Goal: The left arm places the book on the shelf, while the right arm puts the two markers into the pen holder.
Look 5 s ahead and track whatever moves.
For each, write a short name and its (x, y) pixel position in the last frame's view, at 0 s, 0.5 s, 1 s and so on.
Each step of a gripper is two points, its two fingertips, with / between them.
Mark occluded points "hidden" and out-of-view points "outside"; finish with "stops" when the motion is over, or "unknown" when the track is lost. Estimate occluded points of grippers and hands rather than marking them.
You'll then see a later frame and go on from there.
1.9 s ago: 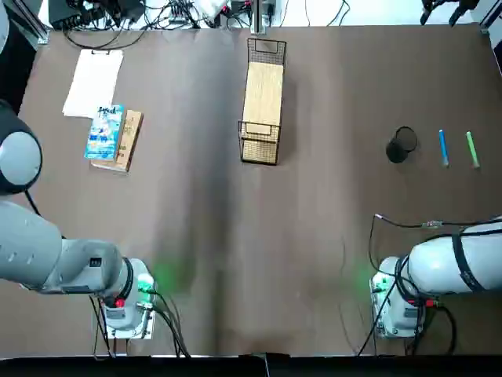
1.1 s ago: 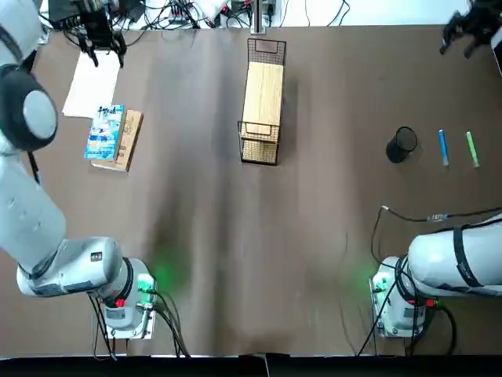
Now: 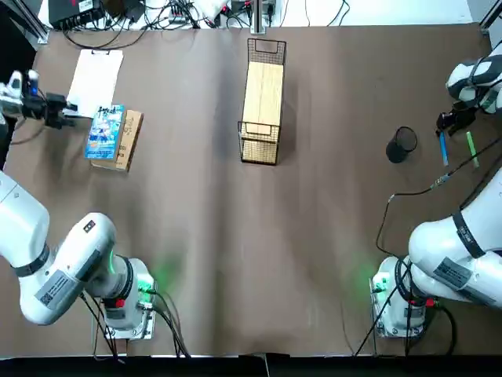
blue illustrated book: (104, 133) (104, 133) (108, 132) (104, 134) (93, 124) (93, 116) (95, 114) (106, 100) (156, 84) (211, 82) (230, 83)
tan book: (117, 141) (117, 141) (118, 141) (115, 141) (107, 138) (104, 135) stops
blue marker: (444, 148) (452, 151) (451, 150) (428, 117) (414, 96) (407, 105) (407, 116) (402, 138) stops
left gripper: (74, 125)/(77, 108) (91, 131)/(96, 114) (101, 126)/(104, 120) (99, 125)/(101, 122) (88, 113)/(90, 110) (85, 105)/(87, 102) (85, 103)/(87, 100) (96, 87)/(97, 84) (147, 71)/(149, 68) (201, 67)/(204, 64) (220, 68)/(222, 66)
right gripper: (438, 134)/(449, 135) (446, 139)/(451, 140) (443, 138)/(448, 139) (421, 105)/(425, 106) (410, 83)/(413, 85) (407, 92)/(408, 95) (408, 102)/(409, 106) (408, 102)/(410, 107) (415, 91)/(418, 95) (444, 87)/(448, 92) (478, 109)/(491, 110)

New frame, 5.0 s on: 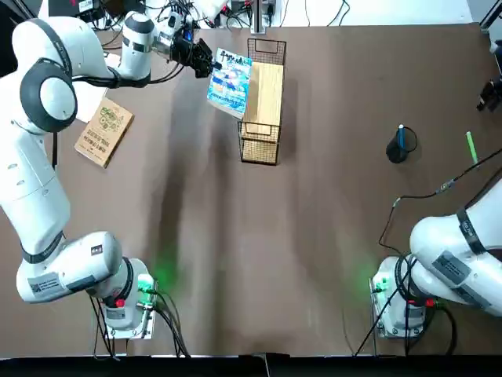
blue illustrated book: (230, 83) (242, 85) (248, 89) (249, 91) stops
green marker: (473, 149) (473, 149) (474, 150) (472, 150) (455, 123) (431, 106) (418, 113) (411, 129) (407, 143) stops
left gripper: (220, 68)/(222, 66) (231, 71)/(234, 68) (238, 77)/(240, 74) (237, 84)/(242, 72) (244, 89)/(250, 74) (233, 86)/(241, 69) (195, 84)/(207, 68) (152, 59)/(170, 50) (110, 29)/(138, 28) (92, 23)/(124, 24) (91, 22)/(124, 24)
right gripper: (478, 109)/(491, 110) (467, 135)/(480, 136) (469, 139)/(475, 141) (465, 139)/(470, 141) (447, 111)/(451, 113) (429, 92)/(431, 95) (420, 99)/(421, 103) (413, 106)/(416, 111) (413, 104)/(415, 109) (425, 91)/(426, 95) (428, 77)/(435, 82)

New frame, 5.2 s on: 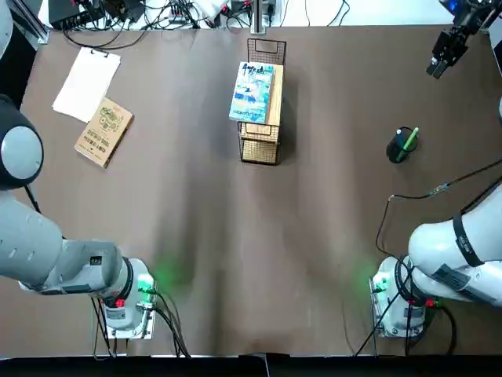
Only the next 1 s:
right gripper: (428, 71)/(437, 78) (412, 54)/(432, 57) (409, 36)/(436, 36)

